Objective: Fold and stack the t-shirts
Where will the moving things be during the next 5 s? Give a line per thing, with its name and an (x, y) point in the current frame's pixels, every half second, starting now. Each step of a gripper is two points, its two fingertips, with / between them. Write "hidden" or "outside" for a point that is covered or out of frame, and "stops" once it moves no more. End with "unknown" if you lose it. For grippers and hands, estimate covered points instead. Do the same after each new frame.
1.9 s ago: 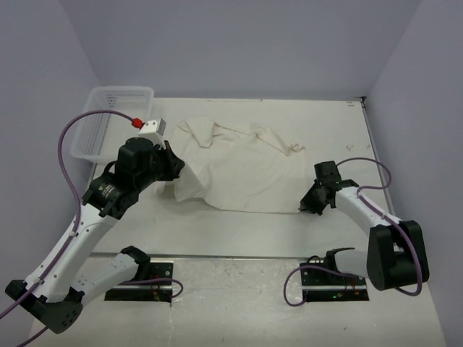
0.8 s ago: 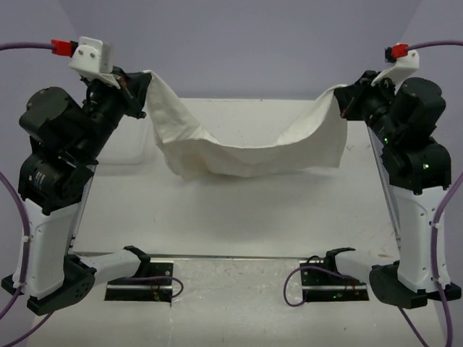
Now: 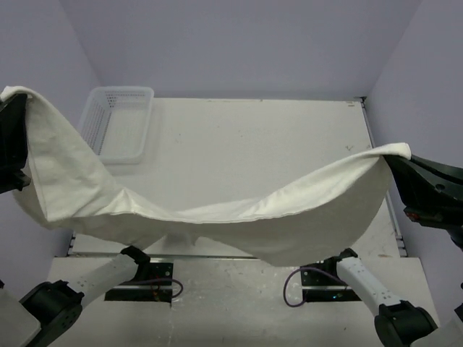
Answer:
white t-shirt: (206, 215) (238, 160) (239, 78) (228, 137) (223, 166) (237, 117) (247, 74) (238, 100) (238, 121) (245, 131) (249, 114)
robot's left gripper: (23, 87)/(23, 87) (185, 14)/(185, 14) (152, 10)/(152, 10) (75, 16)/(75, 16) outside (159, 5)/(159, 5) outside (162, 57)/(162, 57) (118, 36)/(118, 36) (117, 33)/(117, 33) outside
robot's right gripper: (387, 140)/(387, 140) (324, 41)/(324, 41) (338, 48)/(338, 48) (383, 82)/(383, 82) (360, 60)/(360, 60) (332, 30)/(332, 30) (347, 56)/(347, 56) (333, 92)/(333, 92) (343, 65)/(343, 65) (401, 57)/(401, 57) (344, 5)/(344, 5)

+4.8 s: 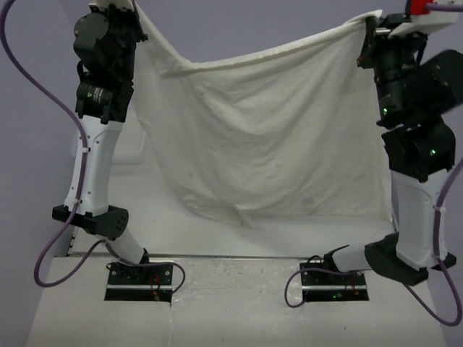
white t-shirt: (257, 130) (248, 108) (245, 96) (241, 98) (235, 163) (250, 92) (249, 62) (244, 146) (241, 166) stops
robot's left gripper: (130, 1)/(130, 1) outside outside outside outside outside (166, 17)/(166, 17) (187, 157)/(187, 157) (184, 175)/(184, 175) (198, 155)/(198, 155) (209, 147)/(209, 147)
robot's right gripper: (373, 14)/(373, 14) outside outside (462, 12)/(462, 12) outside outside (343, 44)/(343, 44) (319, 163)/(319, 163) (315, 181)/(315, 181) (325, 188)/(325, 188) (335, 191)/(335, 191)

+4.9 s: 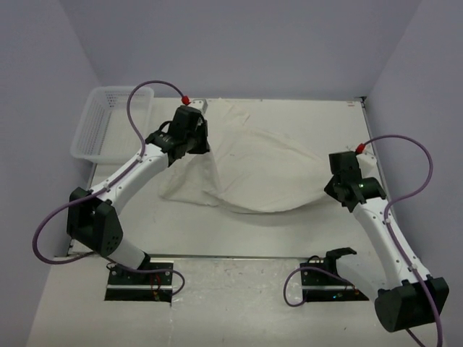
white t-shirt: (244, 166) (243, 163) (249, 108) (243, 129) (244, 119) (236, 44) (245, 112) (242, 151) (241, 160) stops
robot's left gripper: (208, 146)/(208, 146) (198, 138)/(198, 138) (135, 42)/(135, 42) outside outside outside (179, 102)/(179, 102) (175, 143)/(175, 143) (187, 160)/(187, 160) (192, 148)/(192, 148) (195, 141)/(195, 141)
robot's right gripper: (335, 190)/(335, 190) (337, 177)/(337, 177) (381, 57)/(381, 57) (420, 18)/(420, 18) (337, 9)/(337, 9) (360, 8)/(360, 8) (324, 122)/(324, 122) (322, 169)/(322, 169) (320, 187)/(320, 187) (326, 196)/(326, 196) (329, 190)/(329, 190)

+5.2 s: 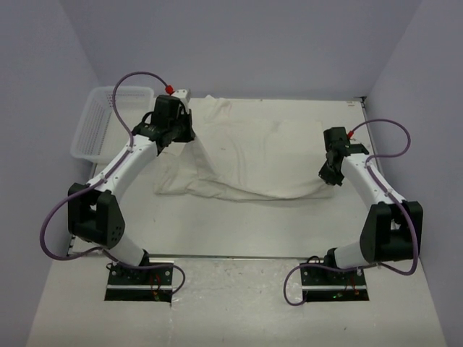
robot's left gripper: (194, 135)/(194, 135) (192, 137)/(192, 137) (189, 134)/(189, 134) (183, 131)/(183, 131) (180, 134)/(180, 134) (174, 133)/(174, 133) (173, 133)/(173, 133) (172, 132)/(172, 132) (170, 132)/(170, 132) (161, 146)/(161, 146) (158, 164)/(158, 164)
robot's right gripper: (329, 183)/(329, 183) (327, 177)/(327, 177) (325, 171)/(325, 171) (321, 163)/(321, 163) (318, 163)/(318, 163) (317, 159)/(317, 159) (316, 152)/(316, 152) (316, 148)/(316, 148) (318, 155)/(318, 155) (323, 169)/(323, 169) (327, 191)/(327, 191)

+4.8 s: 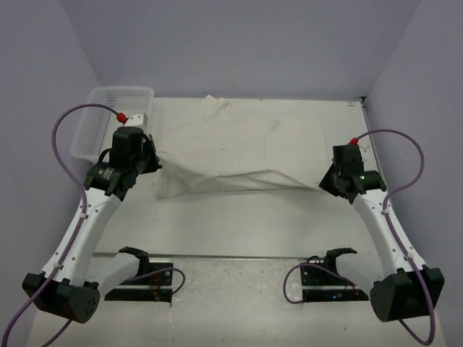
robot's left gripper: (158, 159)/(158, 159) (152, 173)/(152, 173) (156, 178)/(156, 178) (163, 174)/(163, 174) (167, 159)/(167, 159) (169, 153)/(169, 153) (168, 153)/(168, 153) (158, 138)/(179, 134) (181, 163)/(181, 163) (190, 176)/(198, 175) (192, 185)/(199, 185)
robot's right gripper: (324, 186)/(324, 186) (331, 198)/(331, 198) (331, 202)/(331, 202) (327, 201)/(327, 201) (328, 184)/(328, 184) (325, 179)/(325, 179) (322, 174)/(322, 174) (310, 159)/(328, 166) (299, 154)/(316, 160) (298, 158)/(317, 164) (299, 157)/(318, 163)

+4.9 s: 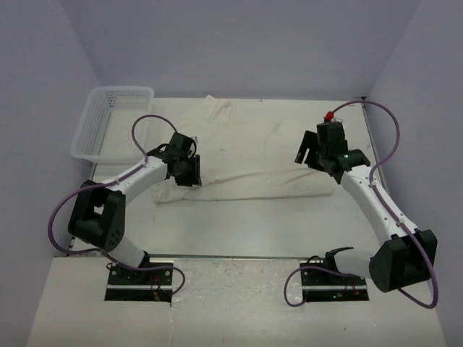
robot's left gripper: (193, 185)/(201, 184) (188, 189)/(195, 189) (191, 189)/(198, 188) (195, 188)/(196, 188) (199, 179)/(199, 179) (209, 154)/(212, 154) (196, 155)/(209, 156) (166, 185)/(176, 182) (158, 194)/(167, 190) (154, 199)/(164, 195) (158, 198)/(158, 198)
robot's right gripper: (298, 158)/(318, 164) (298, 160)/(318, 166) (297, 162)/(316, 168) (297, 162)/(317, 168) (295, 162)/(314, 168) (293, 163)/(312, 169) (290, 166)/(309, 170) (289, 164)/(309, 168) (289, 163)/(310, 168) (289, 165)/(309, 169) (295, 165)/(316, 171)

